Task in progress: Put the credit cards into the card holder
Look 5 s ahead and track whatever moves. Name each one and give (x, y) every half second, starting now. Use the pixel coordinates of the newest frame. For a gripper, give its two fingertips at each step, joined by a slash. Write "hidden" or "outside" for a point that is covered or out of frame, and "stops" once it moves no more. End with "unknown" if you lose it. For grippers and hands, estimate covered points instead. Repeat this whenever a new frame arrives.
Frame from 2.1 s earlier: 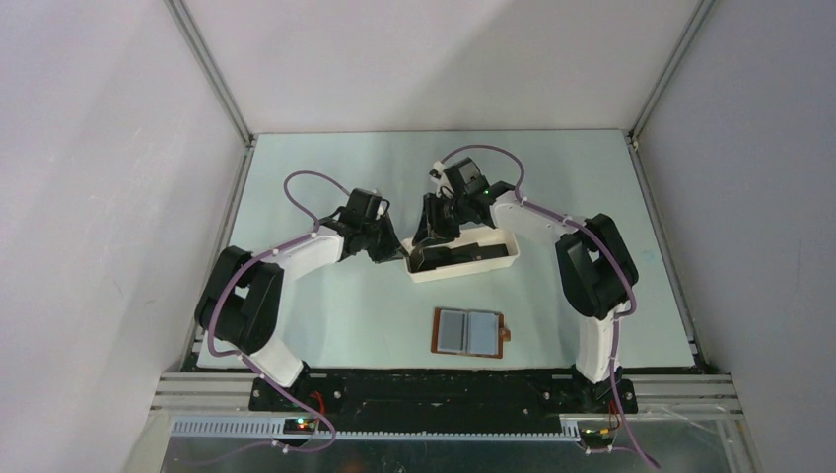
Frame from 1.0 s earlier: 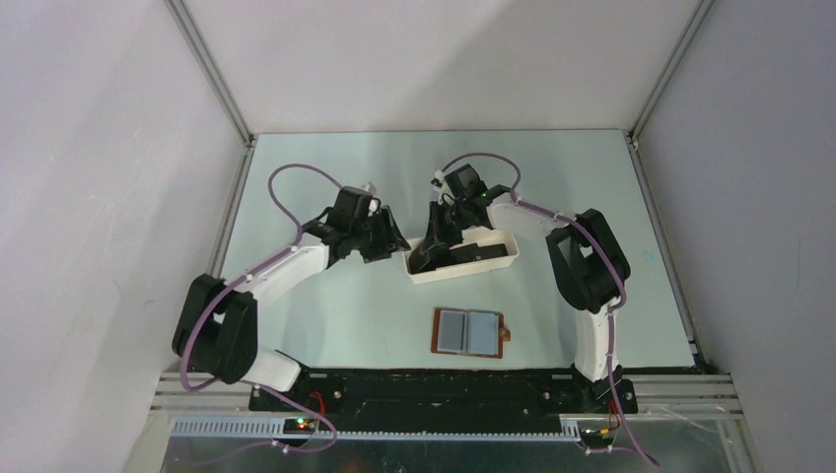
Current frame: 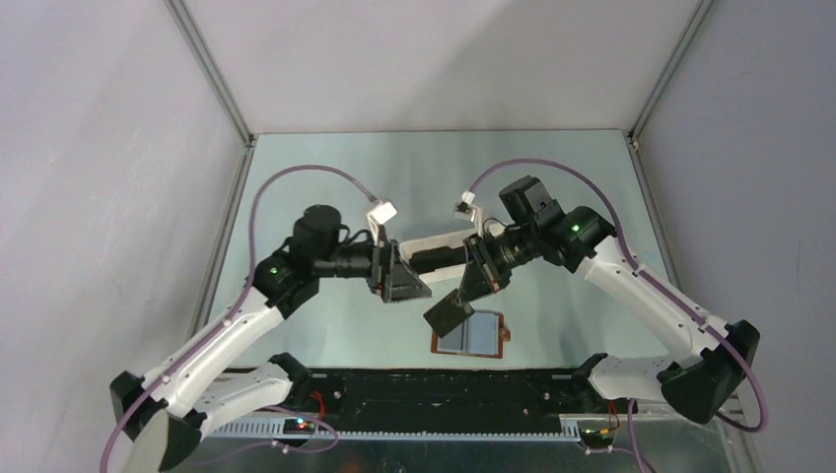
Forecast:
black credit card: (447, 312) (449, 311) (443, 292) (447, 286) (460, 298) (473, 310) (480, 314) (475, 312) (472, 320) (468, 326) (460, 323)
robot's left gripper: (419, 276)/(432, 291) (454, 329)/(454, 329) (442, 289)/(442, 289) (445, 275)/(445, 275) (431, 271)/(443, 271) (419, 309)/(431, 304) (427, 319)/(434, 317) (432, 319)/(434, 319) (433, 320)/(433, 320) (435, 320)/(435, 320) (411, 323)/(411, 323)
robot's right gripper: (457, 300)/(457, 300) (460, 311)/(460, 311) (466, 288)/(477, 284) (444, 267)/(445, 268) (453, 267)/(453, 267) (478, 308)/(478, 308) (482, 312)/(482, 312) (479, 309)/(479, 309) (475, 318)/(475, 318) (472, 323)/(472, 323) (462, 319)/(462, 319)

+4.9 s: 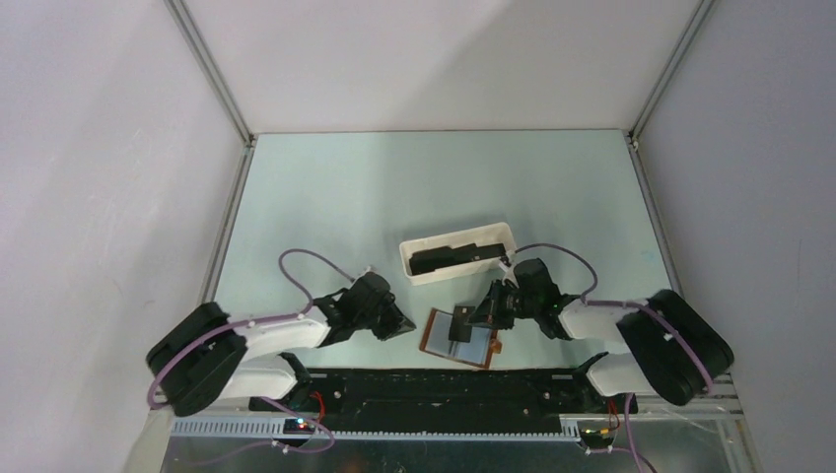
black credit card: (461, 324) (451, 314) (455, 315) (465, 318) (466, 324) (465, 330) (461, 332) (458, 335) (468, 332) (485, 334) (479, 332)
brown leather card holder: (458, 338) (446, 331) (455, 331) (460, 331) (462, 331) (464, 331) (465, 332) (465, 332) (475, 331) (490, 332) (483, 331)
robot's left gripper: (414, 325)/(414, 325) (407, 322)/(411, 318) (420, 325)/(420, 325) (424, 331)/(424, 331) (427, 330)/(427, 330) (428, 330)/(428, 330) (430, 329)/(430, 329) (430, 329)/(430, 329) (429, 327)/(429, 327) (435, 321)/(437, 320) (447, 319)/(452, 317)
robot's right gripper: (466, 321)/(466, 321) (454, 310)/(454, 310) (456, 313)/(456, 313) (470, 318)/(470, 318) (469, 322)/(469, 322) (469, 329)/(469, 329) (463, 331)/(463, 331) (446, 324)/(456, 329) (447, 322)/(469, 329) (458, 327)/(487, 328) (467, 326)/(499, 322)

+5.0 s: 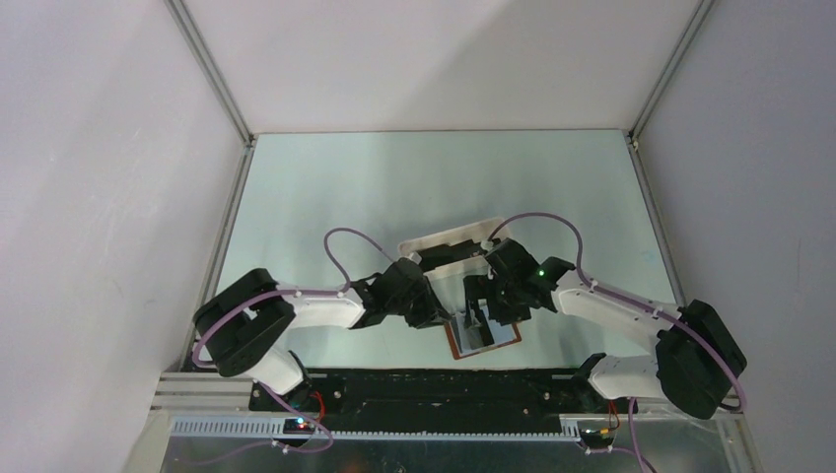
black credit card: (478, 332) (477, 334) (473, 336) (469, 338) (466, 337) (463, 334) (460, 332) (460, 331) (461, 328) (477, 326) (498, 326)
brown leather card holder: (482, 331) (483, 332) (483, 332) (483, 333) (482, 332) (479, 331) (477, 329) (477, 329) (479, 327) (494, 328) (511, 329)
robot's left gripper: (447, 320)/(451, 318) (445, 327)/(447, 326) (446, 328)/(446, 328) (448, 328)/(448, 328) (431, 333)/(446, 323) (437, 332)/(454, 320) (435, 331)/(453, 317) (442, 326)/(461, 311) (445, 321)/(461, 313) (459, 317)/(474, 309) (493, 310)/(508, 303)
robot's right gripper: (467, 327)/(499, 323) (459, 328)/(483, 325) (455, 331)/(480, 329) (447, 333)/(474, 332) (443, 320)/(473, 315) (472, 318)/(490, 315) (470, 327)/(471, 327) (471, 327)/(471, 327) (470, 326)/(472, 326) (476, 314)/(491, 315) (513, 306)/(528, 308)

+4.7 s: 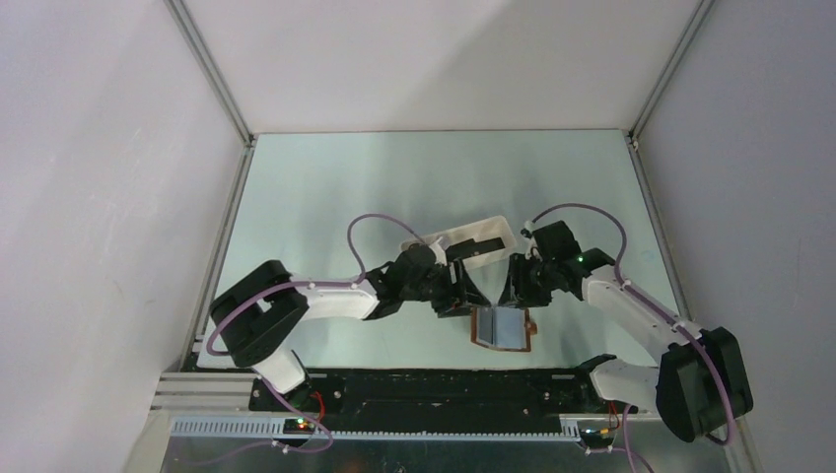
black credit card: (485, 325) (506, 328) (521, 331) (530, 335) hidden hidden hidden hidden hidden hidden hidden
brown leather card holder: (502, 328) (518, 331) (526, 334) (526, 333) (525, 331) (519, 331) (519, 331) (523, 331) (529, 332) (536, 333) (520, 338)
robot's left gripper: (474, 311)/(490, 304) (498, 319)/(514, 312) (508, 322)/(520, 317) (520, 321)/(525, 319) (497, 320)/(497, 320) (452, 305)/(452, 305) (464, 317)/(464, 317) (491, 318)/(495, 318) (505, 320)/(510, 319) (523, 335)/(529, 334) (504, 334)/(519, 330)
robot's right gripper: (500, 303)/(514, 305) (523, 303)/(539, 308) (535, 294)/(548, 302) (532, 292)/(545, 300) (530, 293)/(542, 301) (517, 292)/(531, 299) (534, 283)/(546, 291) (555, 302)/(565, 313) (555, 320)/(563, 329) (552, 320)/(559, 329) (534, 317)/(540, 325)

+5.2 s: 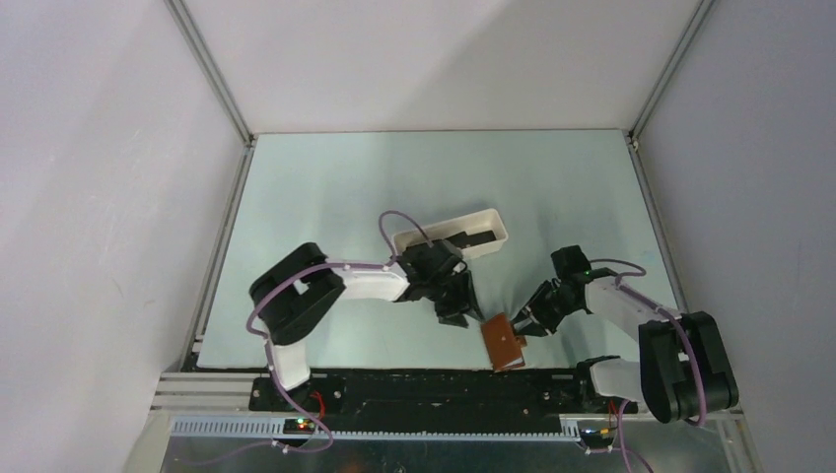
robot's left gripper: (468, 324)/(483, 320) (448, 333)/(464, 329) (467, 338)/(482, 335) (473, 344)/(487, 342) (476, 346)/(489, 344) (485, 344)/(499, 342) (471, 349)/(488, 345) (471, 348)/(488, 344) (473, 348)/(490, 344) (485, 343)/(496, 341) (483, 341)/(488, 340)
robot's right gripper: (511, 323)/(518, 331) (507, 324)/(518, 332) (506, 324)/(523, 330) (503, 338)/(525, 341) (520, 332)/(529, 333) (522, 332)/(533, 333) (522, 320)/(532, 323) (506, 337)/(524, 340) (519, 341)/(526, 341) (529, 338)/(529, 338) (515, 334)/(522, 335)

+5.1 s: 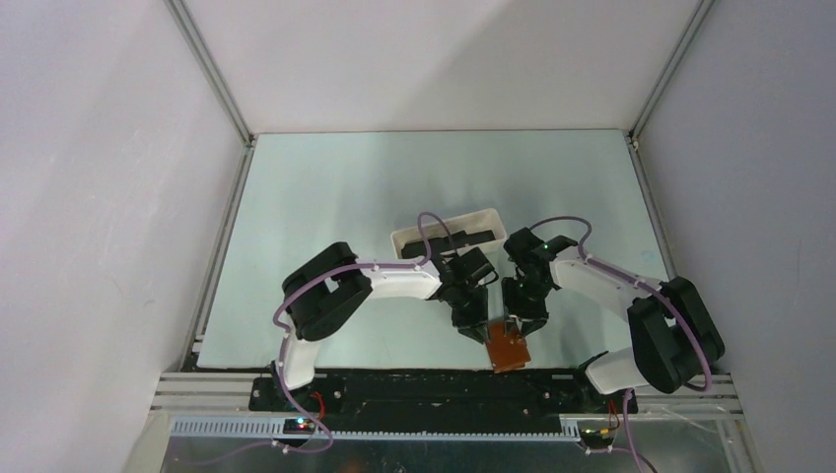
brown leather card holder: (507, 345) (507, 345) (507, 345) (504, 346) (476, 334) (458, 325) (458, 325) (458, 325) (456, 325) (453, 326) (447, 328)
robot's left gripper: (483, 340)/(488, 339) (450, 333)/(467, 331) (473, 340)/(490, 333) (487, 338)/(496, 333) (460, 319)/(465, 316) (425, 327)/(439, 321) (438, 314)/(451, 309) (458, 313)/(470, 307) (464, 316)/(469, 314) (463, 316)/(463, 316) (456, 325)/(456, 325)
robot's right gripper: (506, 333)/(520, 334) (488, 337)/(500, 340) (516, 303)/(528, 311) (510, 337)/(523, 345) (481, 327)/(493, 334) (468, 307)/(481, 312) (486, 307)/(490, 309) (486, 335)/(491, 336) (482, 335)/(486, 336) (482, 333)/(487, 335) (478, 318)/(491, 323)

